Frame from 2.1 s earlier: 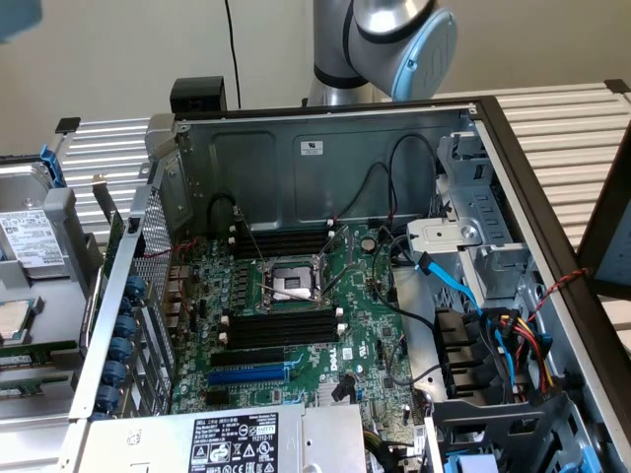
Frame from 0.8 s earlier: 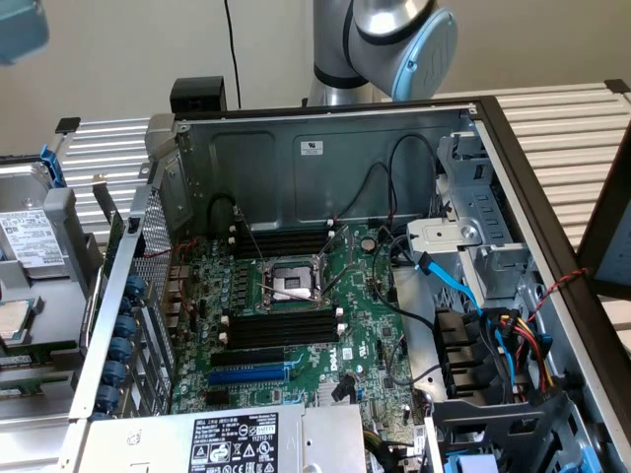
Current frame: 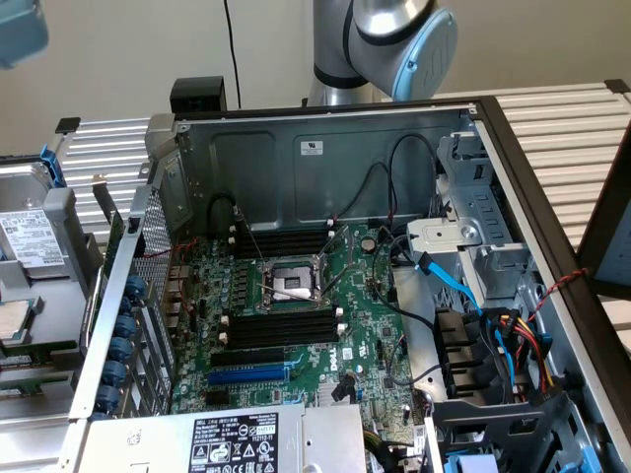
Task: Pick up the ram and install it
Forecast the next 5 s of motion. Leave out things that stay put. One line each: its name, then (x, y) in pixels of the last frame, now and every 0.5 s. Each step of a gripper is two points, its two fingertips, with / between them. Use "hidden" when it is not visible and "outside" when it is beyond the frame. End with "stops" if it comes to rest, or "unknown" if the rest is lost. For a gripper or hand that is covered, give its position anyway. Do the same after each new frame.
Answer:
black robot gripper: outside outside outside (2, 384)/(4, 360) (4, 387)/(6, 364) (5, 389)/(8, 367) (6, 391)/(9, 370) stops

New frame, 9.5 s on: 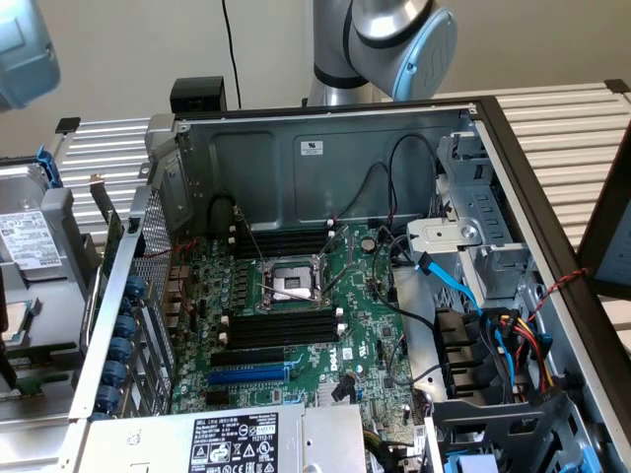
green RAM stick: (10, 388) (8, 385) (5, 382) (3, 379) (1, 375) (1, 371) (0, 367) (0, 359) (0, 347) (0, 334) (0, 323)
black robot gripper: (9, 388)/(11, 382) (7, 385)/(8, 379) (4, 382)/(6, 376) (2, 379)/(3, 373) (0, 375)/(1, 370) outside outside outside outside outside outside

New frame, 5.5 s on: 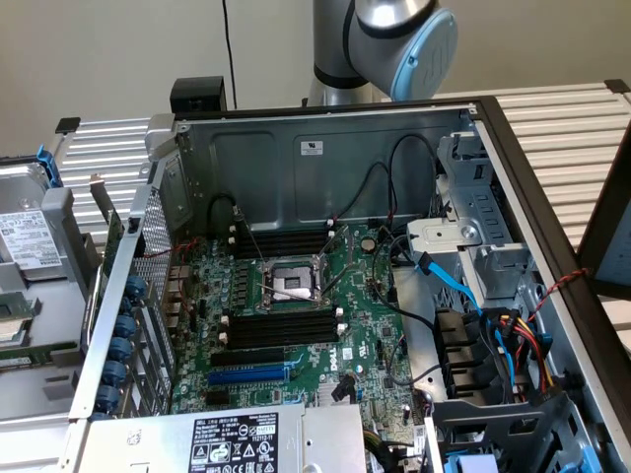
green RAM stick: (0, 312) (0, 298) (0, 284) hidden hidden hidden hidden hidden hidden hidden hidden

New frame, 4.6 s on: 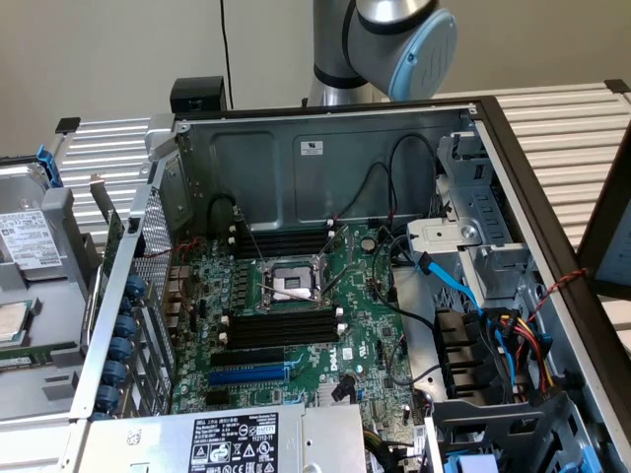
green RAM stick: hidden hidden hidden (0, 236) (0, 227) (0, 215) (0, 211) (0, 209) (13, 206) (32, 205) (51, 203)
black robot gripper: outside outside outside outside outside outside outside outside (7, 202)/(9, 197) (24, 201)/(27, 195) (43, 199)/(46, 193)

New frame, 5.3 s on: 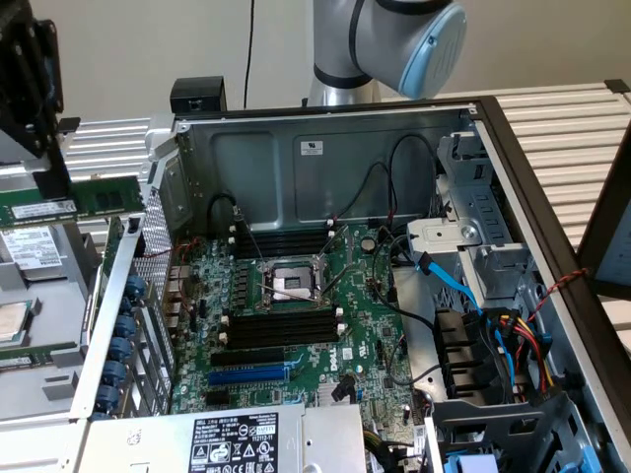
green RAM stick: (62, 202) (81, 200) (97, 198) (112, 196) (123, 195) (133, 193) (144, 192) (155, 190) (173, 188) (191, 187) (209, 185)
black robot gripper: (54, 198)/(57, 192) (73, 196)/(76, 190) (90, 194)/(92, 188) (104, 193)/(107, 187) (116, 191)/(118, 185) (127, 190)/(129, 184) (137, 189)/(139, 183) (148, 187)/(150, 181) (167, 185)/(168, 180) (186, 184)/(187, 178) (204, 182)/(206, 176)

